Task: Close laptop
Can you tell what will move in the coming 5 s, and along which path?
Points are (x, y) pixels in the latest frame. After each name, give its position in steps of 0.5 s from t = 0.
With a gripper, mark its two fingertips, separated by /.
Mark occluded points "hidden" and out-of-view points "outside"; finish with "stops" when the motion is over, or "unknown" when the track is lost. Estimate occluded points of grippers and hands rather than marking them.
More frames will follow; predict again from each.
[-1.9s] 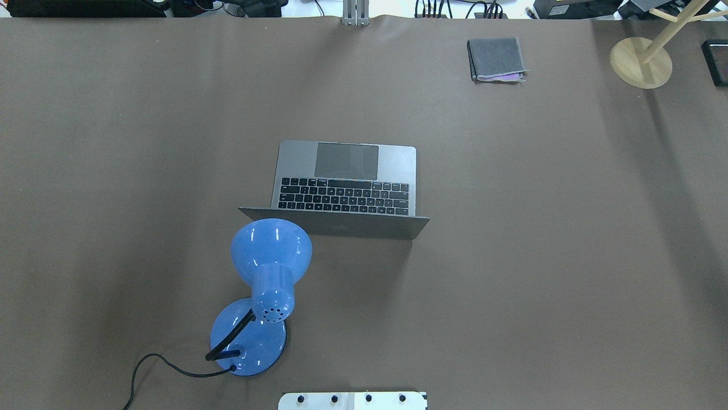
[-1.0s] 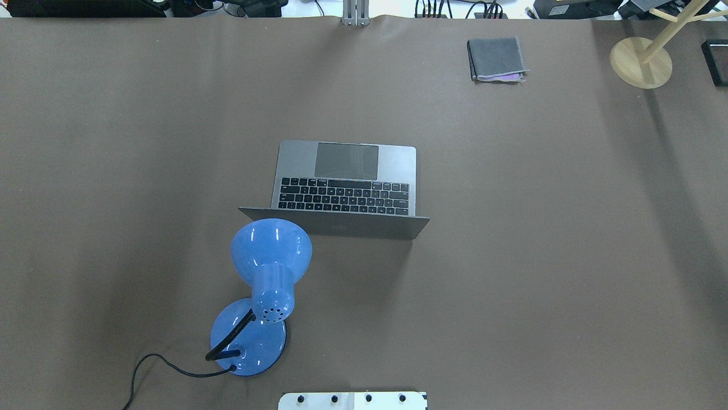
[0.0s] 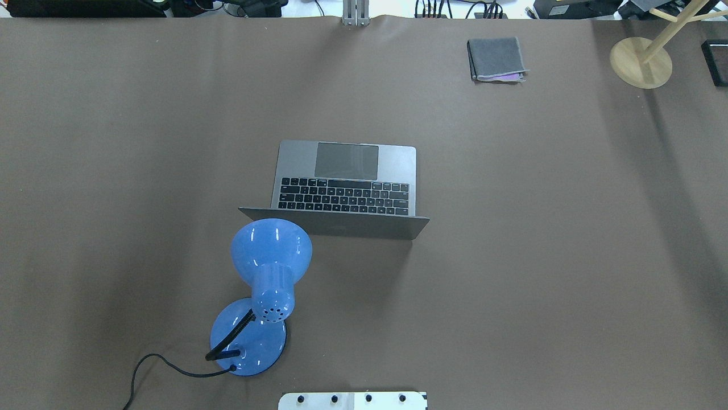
robot's left gripper: outside outside outside outside outside (57, 113)/(90, 113) (154, 158)/(159, 158) (185, 194)/(185, 194) (213, 228)/(213, 228) (237, 253)/(237, 253) (260, 259)/(260, 259)
robot's right gripper: outside outside outside outside outside (686, 131)/(718, 131) (569, 170)/(590, 173) (511, 229)/(511, 229) (472, 257)/(472, 257) (452, 264)/(452, 264) (428, 263)/(428, 263)

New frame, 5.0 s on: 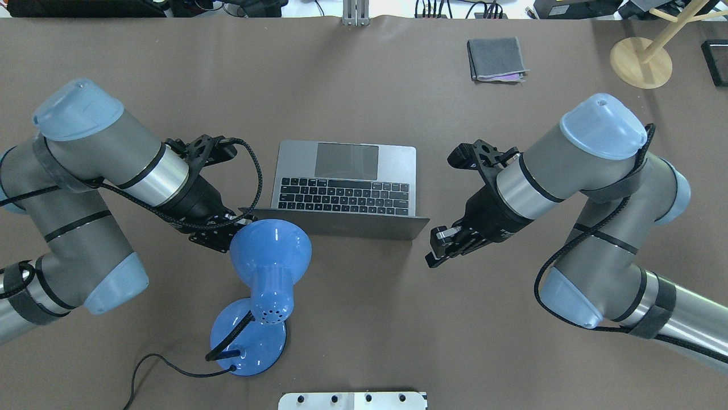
robot's left gripper: (260, 259)/(260, 259) (280, 251)/(280, 251) (297, 226)/(297, 226) (308, 179)/(308, 179) (311, 163)/(311, 163) (324, 149)/(324, 149) (324, 157)/(324, 157) (332, 142)/(332, 142) (288, 97)/(301, 94) (100, 39)/(145, 28) outside
robot's right gripper: (428, 263)/(428, 263) (402, 244)/(402, 244) (408, 213)/(408, 213) (395, 190)/(395, 190) (389, 156)/(389, 156) (386, 141)/(386, 141) (384, 144)/(384, 144) (377, 127)/(377, 127) (414, 89)/(425, 92) (538, 60)/(576, 69) (682, 83)/(726, 78)

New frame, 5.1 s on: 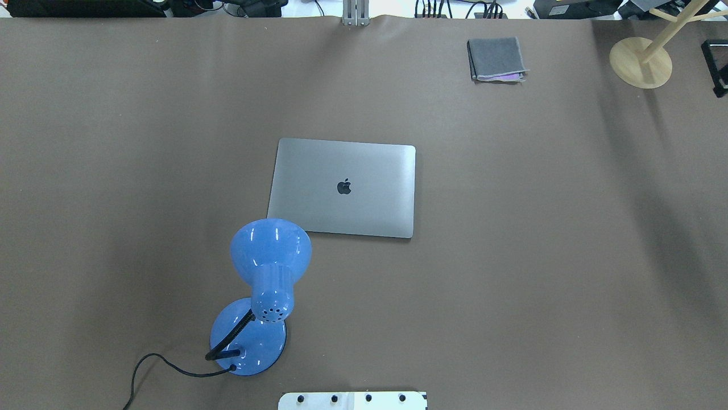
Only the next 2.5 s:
robot's right gripper: (714, 97)/outside outside outside stops

